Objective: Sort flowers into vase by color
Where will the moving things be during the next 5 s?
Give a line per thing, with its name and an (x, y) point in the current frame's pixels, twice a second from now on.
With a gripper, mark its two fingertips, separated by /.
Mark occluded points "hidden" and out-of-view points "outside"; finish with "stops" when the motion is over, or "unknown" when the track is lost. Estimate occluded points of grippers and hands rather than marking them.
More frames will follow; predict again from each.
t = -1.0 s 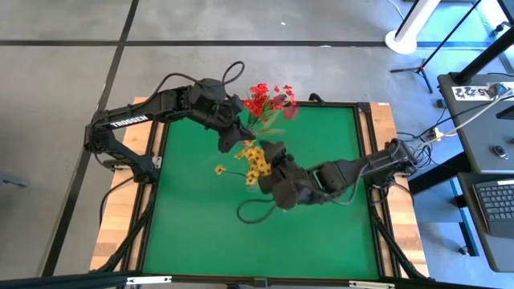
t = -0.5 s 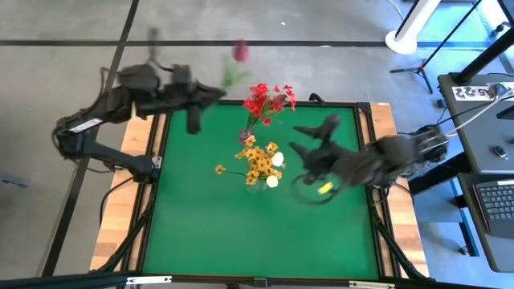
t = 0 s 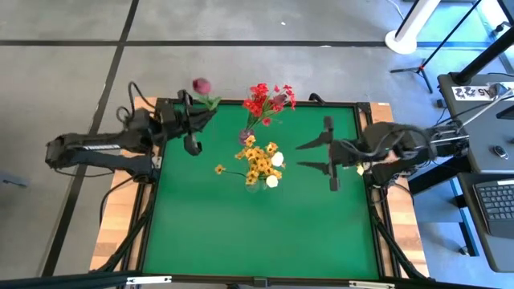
dark pink tulip with green leaves: (210, 100) (218, 103) (251, 98) (251, 98) (251, 104) (250, 106) (252, 109) (249, 114) (248, 120) stops
robot's left gripper: (216, 110)/(216, 110) (225, 110)/(225, 110) (253, 104)/(253, 104) (255, 103)/(255, 103) (253, 112)/(253, 112) (250, 117)/(250, 118) (250, 122)/(251, 123) (245, 122)/(246, 126) (240, 121)/(243, 128) (229, 117)/(233, 127) (204, 129)/(204, 131)
robot's right gripper: (298, 161)/(297, 147) (299, 152)/(298, 140) (297, 150)/(296, 140) (296, 153)/(296, 142) (296, 153)/(295, 143) (295, 151)/(296, 141) (295, 151)/(296, 141) (295, 151)/(296, 141) (295, 151)/(296, 141) (298, 149)/(299, 139) (320, 142)/(322, 134)

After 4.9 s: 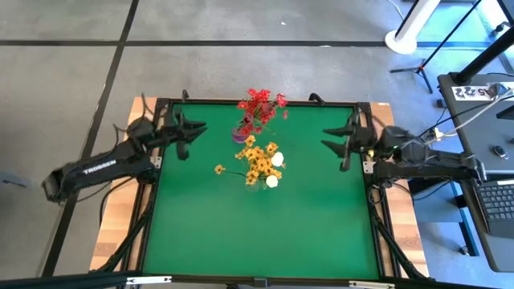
robot's left gripper: (207, 123)/(208, 127) (203, 145)/(203, 145) (199, 149)/(199, 149) (203, 147)/(203, 147) stops
robot's right gripper: (321, 140)/(323, 130) (317, 147)/(318, 146) (325, 145)/(326, 144) stops

